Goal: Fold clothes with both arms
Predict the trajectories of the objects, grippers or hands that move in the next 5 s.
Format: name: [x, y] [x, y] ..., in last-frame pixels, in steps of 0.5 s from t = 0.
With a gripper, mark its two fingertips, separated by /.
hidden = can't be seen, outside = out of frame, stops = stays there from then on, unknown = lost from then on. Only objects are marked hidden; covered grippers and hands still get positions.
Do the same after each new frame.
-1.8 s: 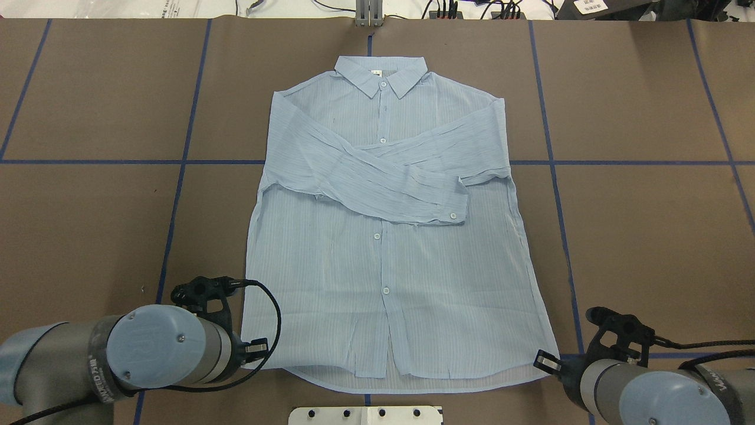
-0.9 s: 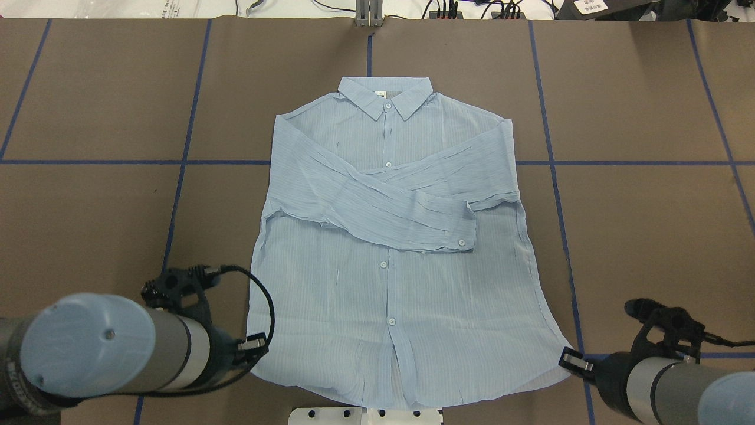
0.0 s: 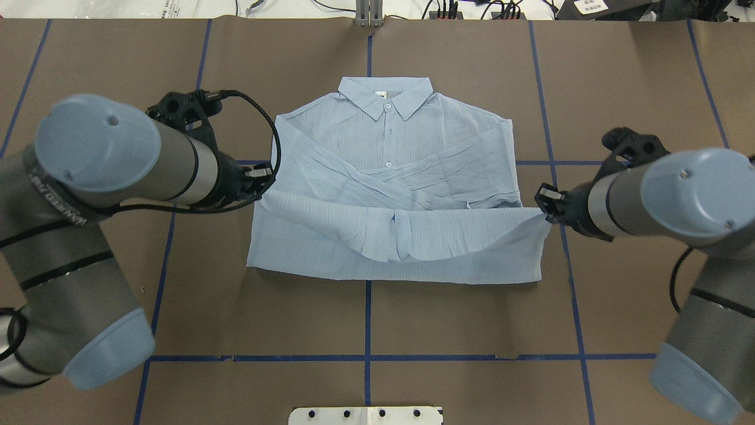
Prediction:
light blue button-up shirt: [396, 192] [396, 178] [394, 170] [394, 166] [394, 165] [394, 165] [394, 165] [394, 165] [394, 165] [406, 180] [419, 197]
robot's left gripper: [258, 174]/[258, 174] [267, 125]/[267, 125] [265, 110]/[265, 110] [270, 107]/[270, 107] [267, 106]/[269, 105] [239, 113]/[255, 108] [234, 115]/[249, 110] stops
robot's right gripper: [547, 195]/[547, 195] [537, 138]/[537, 138] [530, 114]/[530, 114] [530, 110]/[530, 110] [517, 114]/[528, 118] [521, 150]/[560, 168] [510, 208]/[547, 233] [511, 216]/[540, 236] [509, 216]/[534, 235] [516, 223]/[518, 224] [523, 231]/[523, 231]

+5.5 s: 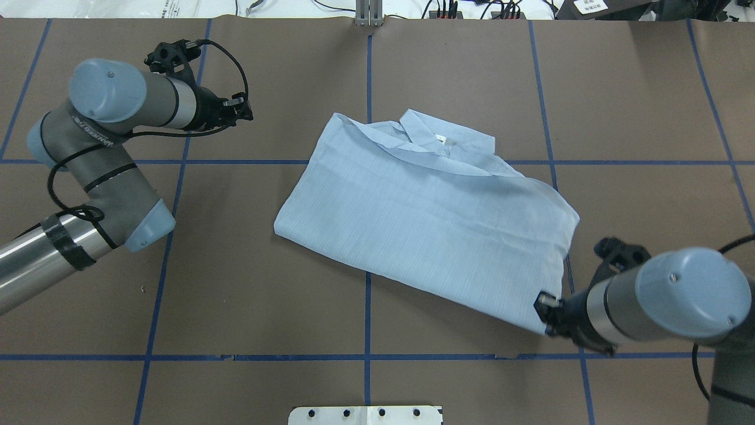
light blue button-up shirt: [433, 216] [467, 289] [479, 315] [479, 315] [479, 315] [475, 312] [442, 282] [393, 239] [379, 226] stops
robot's left gripper: [235, 121]/[251, 116] [249, 163]/[268, 154] [286, 257]/[316, 239] [309, 286]/[338, 270] [315, 283]/[337, 271] [316, 262]/[316, 261] [297, 172]/[297, 172] [297, 94]/[297, 94] [278, 91]/[299, 83] [244, 117]/[267, 108] [240, 122]/[264, 113]
robot's right gripper: [548, 325]/[549, 326] outside [530, 402]/outside [503, 244]/[546, 282] [515, 209]/[558, 242] [516, 206]/[558, 238] [514, 206]/[556, 238] [500, 210]/[543, 242] [448, 256]/[489, 286] [414, 298]/[445, 339] [404, 298]/[427, 340]

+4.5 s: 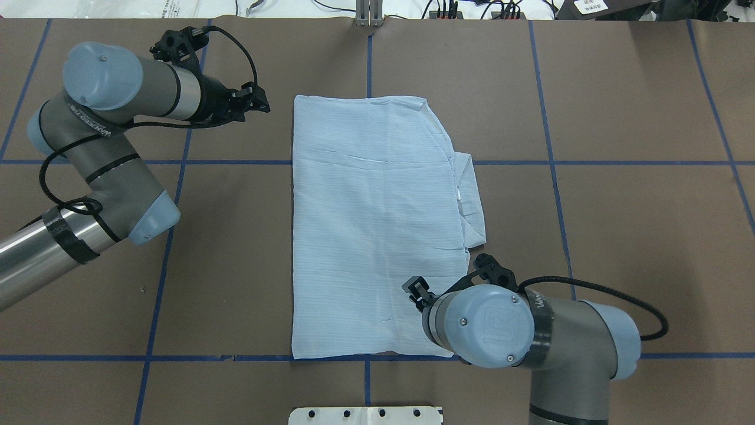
robot's left gripper: [245, 116]/[268, 108] [240, 122]/[264, 113] [240, 122]/[263, 113] [239, 120]/[263, 111] [240, 121]/[263, 111] [241, 125]/[264, 115] [262, 181]/[284, 168] [288, 303]/[309, 284] [287, 363]/[308, 343] [294, 370]/[314, 351] [295, 361]/[313, 343]
robot's right gripper: [416, 298]/[448, 338] [404, 297]/[427, 340] [407, 310]/[430, 352] [411, 319]/[432, 357] [418, 327]/[430, 351] [424, 330]/[424, 330] stops

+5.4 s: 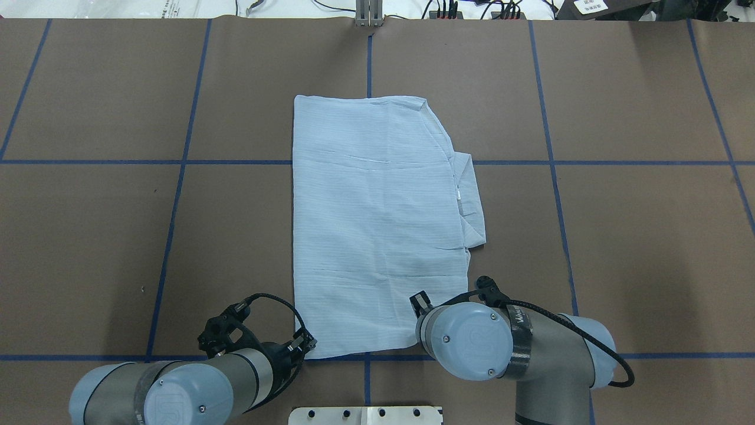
light blue button-up shirt: [379, 226] [379, 226] [380, 228] [390, 251] [389, 231] [388, 212] [387, 195] [387, 184] stops
robot's left gripper: [294, 359]/[312, 342] [301, 354]/[310, 345] [308, 349]/[309, 348] [315, 343]/[316, 343] [318, 256]/[318, 256] [319, 178]/[319, 178] [314, 131]/[314, 131] [297, 113]/[300, 111] [272, 102]/[287, 92] [219, 126]/[238, 121] [100, 122]/[126, 127]
robot's right gripper: [426, 327]/[427, 328] [426, 327]/[427, 328] [427, 334]/[428, 335] [445, 362]/[446, 363] [459, 280]/[460, 281] [430, 193]/[431, 194] [409, 139]/[410, 139] [416, 125]/[419, 129] [427, 96]/[447, 123] [487, 93]/[520, 120] [580, 115]/[624, 128]

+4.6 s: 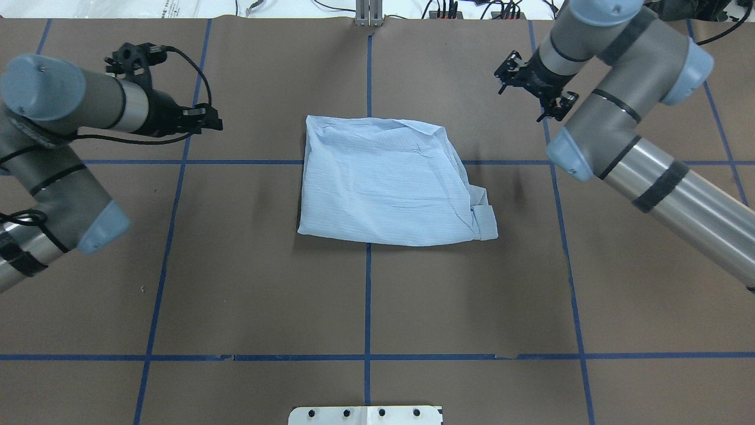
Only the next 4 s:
robot's left gripper: [202, 128]/[221, 125] [68, 121]/[97, 128] outside outside outside outside outside outside outside
robot's right gripper: [503, 94]/[538, 119] [601, 121]/[647, 132] [714, 152]/outside outside outside outside outside outside outside

